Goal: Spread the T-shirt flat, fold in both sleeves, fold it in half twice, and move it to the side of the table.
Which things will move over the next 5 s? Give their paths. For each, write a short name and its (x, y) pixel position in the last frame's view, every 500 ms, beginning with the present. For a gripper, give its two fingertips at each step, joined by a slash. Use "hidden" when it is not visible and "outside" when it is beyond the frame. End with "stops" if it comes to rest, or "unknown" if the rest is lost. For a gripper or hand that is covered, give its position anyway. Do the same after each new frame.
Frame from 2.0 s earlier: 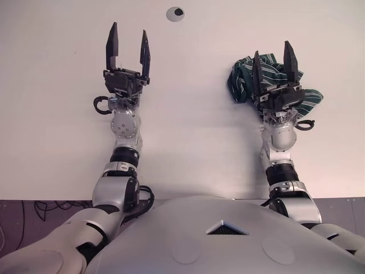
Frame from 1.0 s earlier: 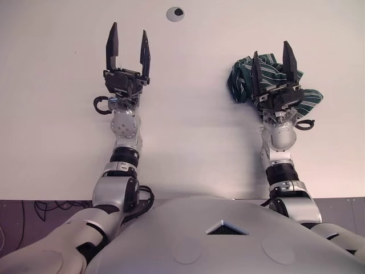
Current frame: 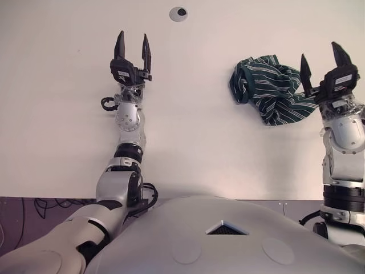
green striped T-shirt: (273, 90) (252, 109) (240, 120) (238, 122) (232, 131) (227, 140) (222, 147) (222, 147) (237, 121) (220, 100) (218, 124)
left gripper: (122, 31)/(145, 33) (161, 45)/(181, 55) (190, 69)/(204, 85) (199, 96)/(207, 116) (188, 82)/(199, 101) (177, 67)/(191, 86) (168, 56)/(185, 75) (168, 58)/(185, 78) (170, 57)/(187, 76) (152, 36)/(173, 52) (127, 28)/(150, 42)
right gripper: (303, 54)/(332, 42) (269, 81)/(291, 64) (249, 99)/(266, 82) (248, 102)/(262, 93) (236, 109)/(248, 99) (225, 116)/(234, 104) (217, 121)/(223, 110) (221, 121)/(225, 115) (241, 86)/(246, 80) (232, 92)/(234, 86) (252, 116)/(252, 112)

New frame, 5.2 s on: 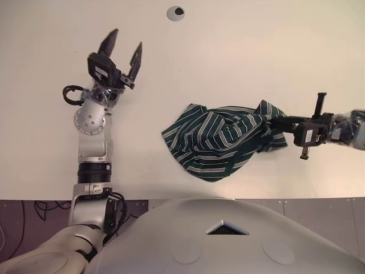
green striped T-shirt: (222, 139) (225, 129) (224, 129) (225, 128) (217, 124) (197, 114) (178, 103) (178, 103) (178, 101) (193, 71) (207, 28)
left gripper: (117, 29)/(141, 42) (189, 157)/(194, 179) (197, 160)/(202, 176) (201, 155)/(203, 162) (192, 136)/(193, 140) (164, 88)/(166, 92) (137, 39)/(140, 45) (138, 39)/(141, 45) (139, 34)/(142, 40) outside outside
right gripper: (267, 123)/(267, 120) (271, 105)/(272, 102) (269, 107)/(270, 104) (269, 109)/(270, 106) (261, 117)/(264, 111) (240, 134)/(247, 122) (219, 151)/(229, 134) (214, 150)/(219, 136) (215, 146)/(217, 139) (255, 74)/(258, 71) (294, 6)/(299, 1)

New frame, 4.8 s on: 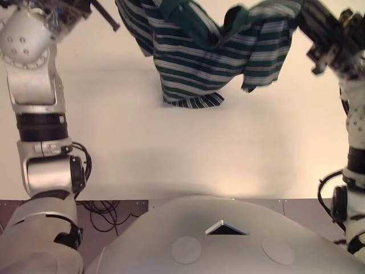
green striped T-shirt: (208, 43) (206, 6) (221, 6) (216, 32) (221, 117) (217, 127) (217, 127) (217, 121) (206, 122) (206, 126) (203, 128)
left gripper: outside outside outside outside (157, 170)/(157, 176) (153, 188)/(155, 203) (172, 116)/(176, 132) (163, 119)/(166, 132) (153, 116)/(156, 128) (165, 99)/(167, 114) (168, 79)/(171, 95)
right gripper: (294, 6)/(299, 1) outside outside outside (264, 174)/(264, 167) (277, 179)/(282, 163) (280, 162)/(286, 139) (287, 151)/(297, 132) (309, 156)/(319, 136) (283, 141)/(294, 121) (261, 128)/(274, 109)

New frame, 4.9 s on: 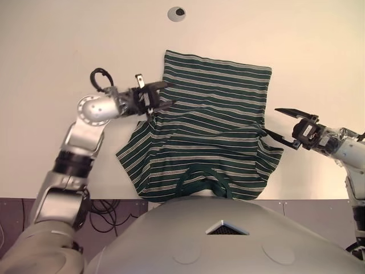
green striped T-shirt: (205, 130) (193, 120) (180, 111) (178, 109) (178, 109) (178, 109) (178, 109) (182, 108) stops
left gripper: (174, 84)/(176, 102) (145, 55)/(152, 69) (115, 25)/(127, 36) (99, 125)/(105, 134) (105, 145)/(109, 152) (106, 140)/(110, 146) (104, 136)/(108, 140) (135, 133)/(138, 136) (152, 130)/(155, 136) (155, 130)/(159, 143) (144, 146)/(147, 162)
right gripper: (262, 128)/(274, 109) (260, 126)/(273, 106) (258, 124)/(271, 104) (255, 123)/(270, 102) (254, 125)/(267, 104) (254, 125)/(268, 105) (256, 126)/(269, 105) (256, 126)/(269, 106) (262, 129)/(271, 121) (253, 120)/(261, 117) (242, 117)/(248, 114)

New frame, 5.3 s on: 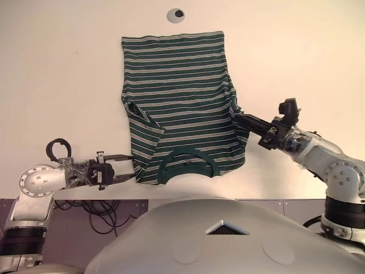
green striped T-shirt: (180, 107) (176, 107) (176, 106) (176, 107) (176, 107) (175, 107) (177, 116) (182, 118) (183, 101) (180, 89) (172, 85)
left gripper: (135, 157)/(137, 175) (145, 156)/(147, 171) (151, 156)/(152, 171) (137, 166)/(137, 181) (139, 162)/(139, 174) (146, 165)/(145, 172) (148, 178)/(148, 182) (149, 157)/(149, 162) (138, 97)/(140, 101) (125, 70)/(128, 74) (103, 63)/(112, 67)
right gripper: (236, 116)/(241, 114) (204, 119)/(208, 116) (210, 118)/(217, 112) (253, 140)/(263, 118) (234, 164)/(235, 146) (228, 163)/(228, 152) (234, 171)/(234, 166) (249, 143)/(249, 138) (240, 82)/(242, 77) (228, 50)/(232, 45) (220, 40)/(232, 28)

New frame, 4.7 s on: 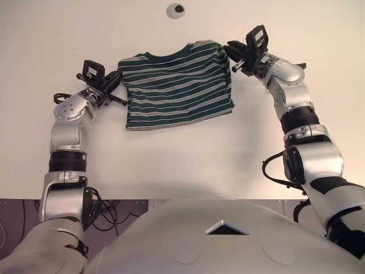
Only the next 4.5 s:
green striped T-shirt: (177, 86) (168, 84) (169, 87) (174, 95) (178, 103) (180, 109) (180, 113) (180, 117) (180, 121) (179, 126)
left gripper: (120, 70)/(123, 74) (91, 59)/(105, 62) (144, 103)/(153, 116) (138, 111)/(145, 125) (133, 120)/(137, 134) (133, 130)/(135, 144) (140, 142)/(141, 153) (147, 155)/(147, 162) (149, 154)/(149, 159) (144, 134)/(144, 139)
right gripper: (224, 46)/(228, 42) (218, 35)/(234, 19) (205, 85)/(209, 62) (221, 113)/(225, 90) (236, 140)/(241, 118) (242, 158)/(246, 139) (232, 161)/(235, 148) (223, 164)/(224, 156) (217, 152)/(217, 148) (215, 119)/(216, 114)

